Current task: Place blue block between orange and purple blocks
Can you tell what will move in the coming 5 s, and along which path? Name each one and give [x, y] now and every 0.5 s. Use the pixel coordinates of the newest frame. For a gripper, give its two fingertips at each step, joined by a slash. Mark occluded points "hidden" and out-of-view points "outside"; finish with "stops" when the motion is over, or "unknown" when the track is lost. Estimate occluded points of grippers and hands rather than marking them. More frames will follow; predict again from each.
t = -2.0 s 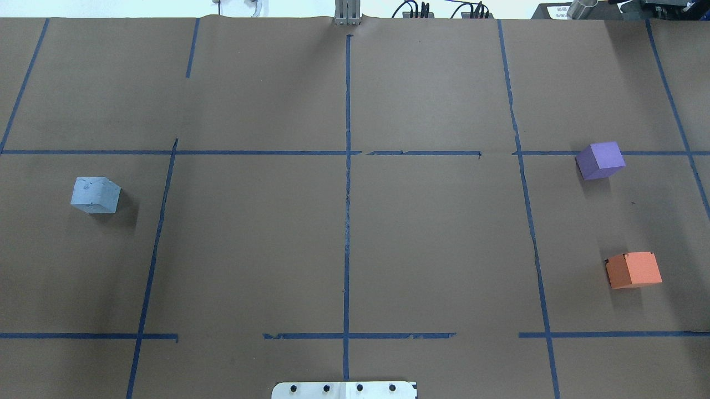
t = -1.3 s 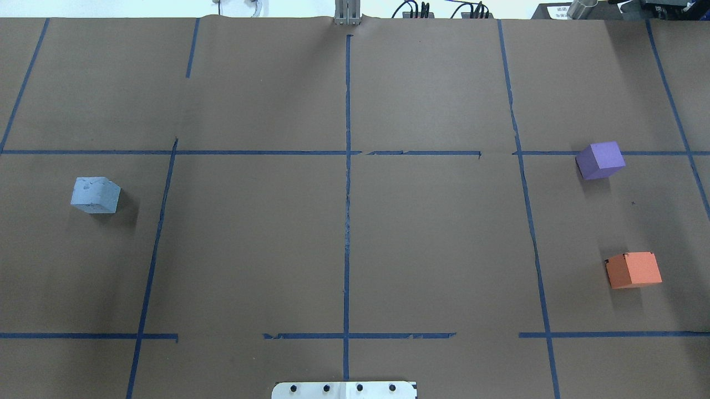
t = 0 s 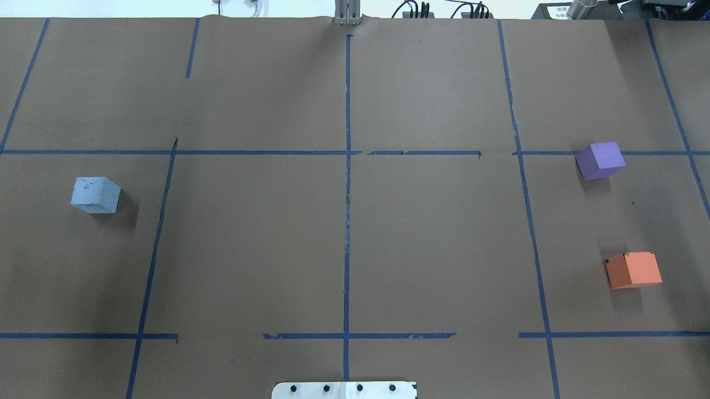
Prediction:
light blue block: [95, 195] [95, 195] [95, 195] [95, 195] [95, 195] [95, 195] [95, 195] [146, 200] [197, 206] [267, 204] [314, 201]
robot's left gripper: outside outside [3, 177]/[46, 178] [51, 181]/[92, 185] [64, 184]/[106, 187] [70, 184]/[111, 187] [74, 187]/[112, 190] [92, 183]/[116, 183] [166, 192]/[188, 192] [257, 197]/[278, 198] [315, 192]/[336, 193]

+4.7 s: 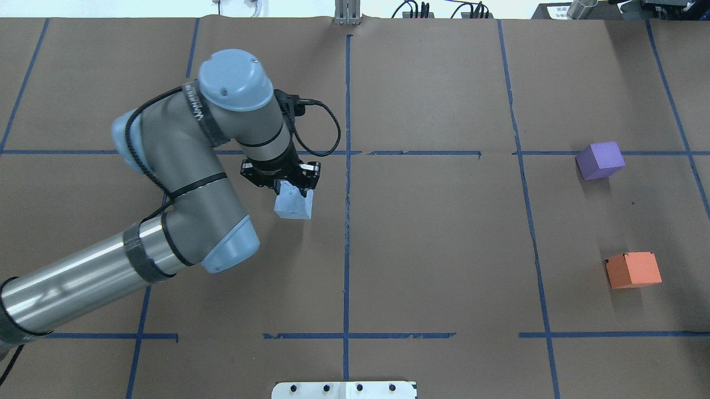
light blue block: [294, 201] [329, 201] [347, 212] stops
robot's left gripper: [287, 191]/[309, 193] [328, 193]/[350, 194] [338, 207]/[359, 209] [332, 209]/[361, 211] [314, 189]/[357, 191] [237, 176]/[284, 178] [137, 186]/[184, 193] [85, 192]/[136, 196] [79, 192]/[131, 195] stops
robot's right gripper: outside outside outside outside [671, 172]/outside [518, 171]/[564, 167] [391, 207]/[438, 204] [346, 202]/[390, 201] [326, 205]/[368, 206] [328, 213]/[368, 214] [341, 206]/[367, 207]

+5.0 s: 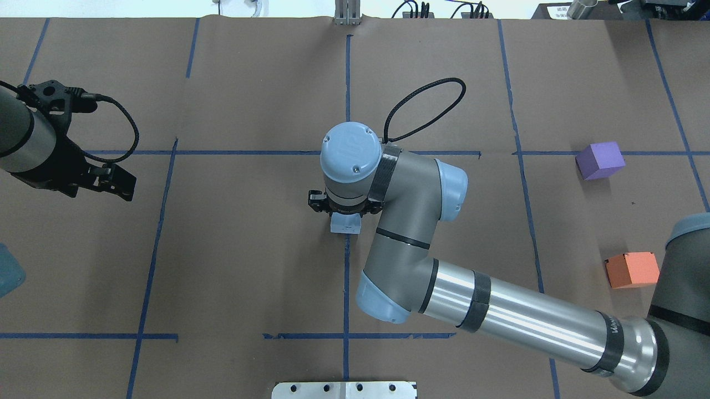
light blue block: [346, 215] [454, 190] [550, 174] [608, 184] [623, 196] [622, 207] [618, 213] stops
robot's right gripper: [341, 206]/[367, 207] [421, 183]/[448, 186] [549, 163]/[578, 163] [608, 183]/[637, 182] [618, 193]/[645, 192] [612, 201]/[639, 199] [608, 209]/[634, 208] [608, 210]/[634, 208] [607, 209]/[633, 207] stops

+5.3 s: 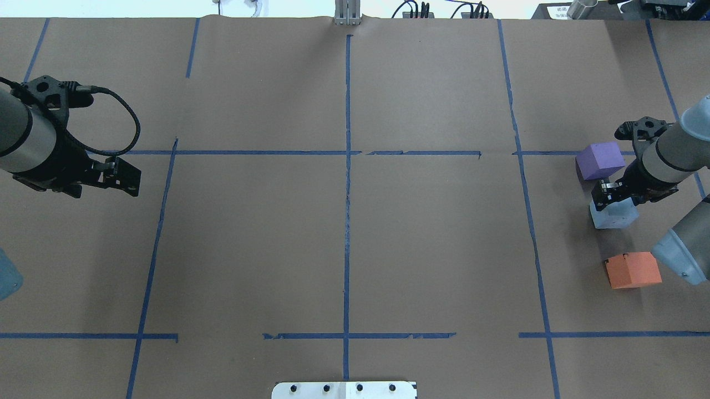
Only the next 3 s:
robot's left gripper: [82, 192]/[136, 191] [82, 192]/[136, 191] [79, 193]/[132, 192] [28, 178]/[82, 185] outside outside outside
robot's right gripper: [602, 205]/[632, 203] [598, 202]/[640, 200] [627, 182]/[673, 181] [701, 173]/outside outside outside outside

